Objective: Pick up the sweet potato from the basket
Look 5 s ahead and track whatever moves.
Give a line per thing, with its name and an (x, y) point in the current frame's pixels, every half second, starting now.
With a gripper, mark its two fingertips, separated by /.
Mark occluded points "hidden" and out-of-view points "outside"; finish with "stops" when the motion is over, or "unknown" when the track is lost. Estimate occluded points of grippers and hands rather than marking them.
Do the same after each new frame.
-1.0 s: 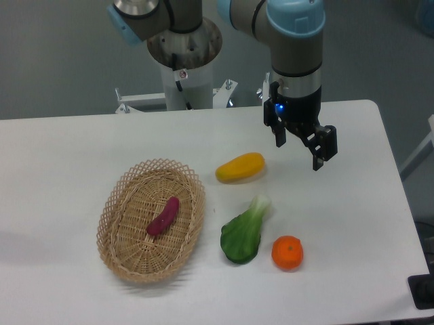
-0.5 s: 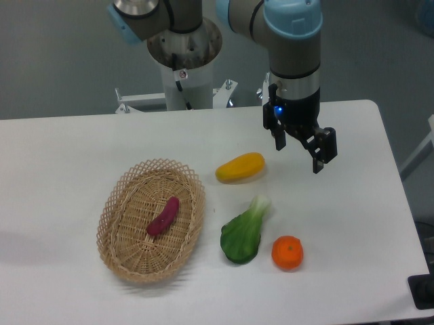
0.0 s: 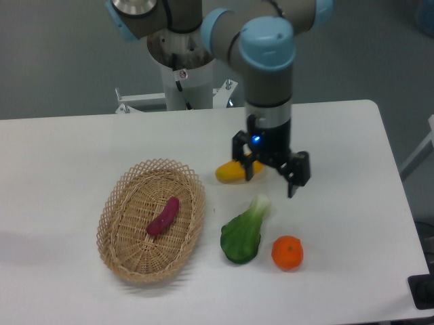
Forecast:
purple sweet potato: (163, 217) (163, 217) (163, 217) (163, 217) (163, 217) (163, 217) (184, 218) (234, 209) (301, 188) (324, 175) (325, 175)
gripper: (297, 192)/(258, 177) (226, 211)/(187, 198) (176, 220)/(147, 202) (175, 225)/(148, 206) (175, 228)/(149, 209) (167, 226)/(159, 220) (173, 229)/(166, 224) (235, 221)/(227, 216) (319, 185)/(310, 181) (332, 179)/(323, 174) (331, 180)/(322, 175)

